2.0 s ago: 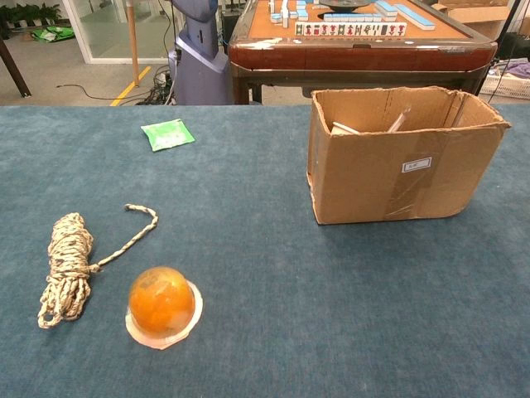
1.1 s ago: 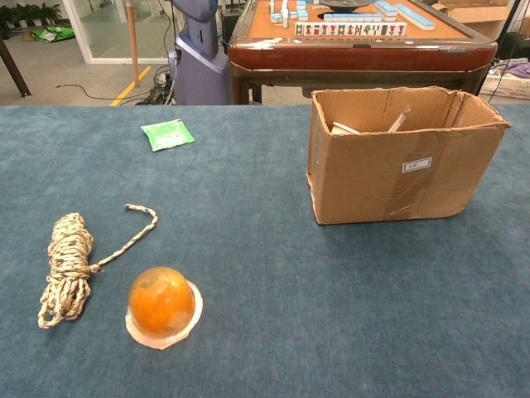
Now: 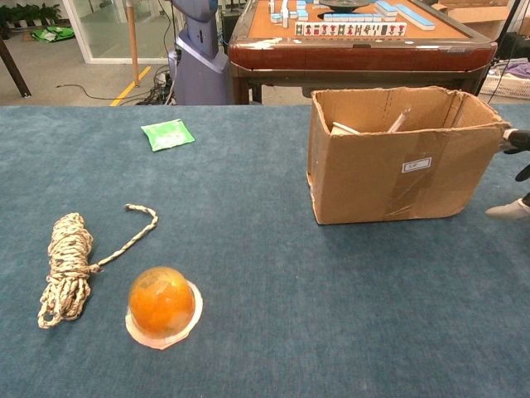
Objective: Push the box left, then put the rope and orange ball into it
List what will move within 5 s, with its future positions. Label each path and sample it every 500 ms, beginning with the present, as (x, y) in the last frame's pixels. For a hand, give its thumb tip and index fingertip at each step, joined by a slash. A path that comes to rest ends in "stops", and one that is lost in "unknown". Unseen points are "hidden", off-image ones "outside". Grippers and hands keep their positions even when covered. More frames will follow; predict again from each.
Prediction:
cardboard box: (401, 155) (342, 155) (320, 149) (273, 146) (232, 145) (207, 142) (200, 141) stops
left robot hand: outside outside outside outside outside outside outside outside (7, 280)/(31, 215) (36, 288)/(105, 232) (41, 286)/(96, 248)
right robot hand: (487, 212)/(490, 154) (438, 230)/(424, 172) (408, 208)/(402, 158) (368, 207)/(358, 159) (328, 204)/(318, 159) (304, 208)/(295, 165) (357, 203)/(337, 155) (465, 178)/(426, 121) outside outside outside

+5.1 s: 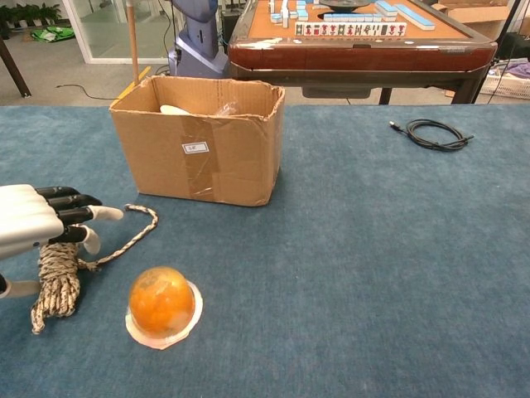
bundled beige rope: (60, 270) (60, 264) (48, 264) (28, 147) (40, 36) (86, 0) (123, 7) (149, 20) (173, 39) (168, 66) hidden
left robot hand: (41, 286)/(94, 251) (43, 280)/(82, 250) (36, 273)/(59, 250) (20, 163)/(24, 131) outside outside outside (147, 41)/(157, 10) (168, 55)/(167, 25) (163, 60)/(163, 30) (149, 83)/(156, 44)

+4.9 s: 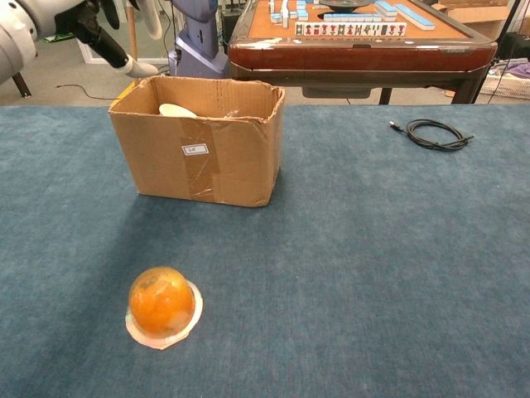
orange ball-shaped jelly cup: (163, 306) (163, 306) (163, 306) (163, 306) (163, 306) (161, 306) (151, 309) (141, 311) (133, 255) (127, 121) (185, 79)
left robot hand: (156, 71)/(157, 36) (121, 130)/(148, 74) (84, 242)/(159, 153) (98, 313)/(189, 238) (118, 319)/(195, 256) (124, 333)/(192, 281) (125, 336)/(181, 290) (119, 339)/(171, 294) (114, 283)/(162, 237) (118, 154)/(154, 97) (180, 110)/(206, 57)

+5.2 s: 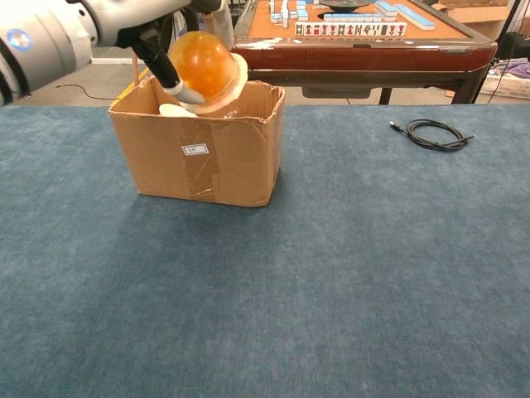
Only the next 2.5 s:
orange ball-shaped jelly cup: (207, 70) (212, 77) (207, 124) stops
left robot hand: (203, 100)/(227, 49) (213, 102)/(229, 50) (186, 112)/(227, 25) (93, 139)/(130, 74) (0, 187)/(41, 125) outside

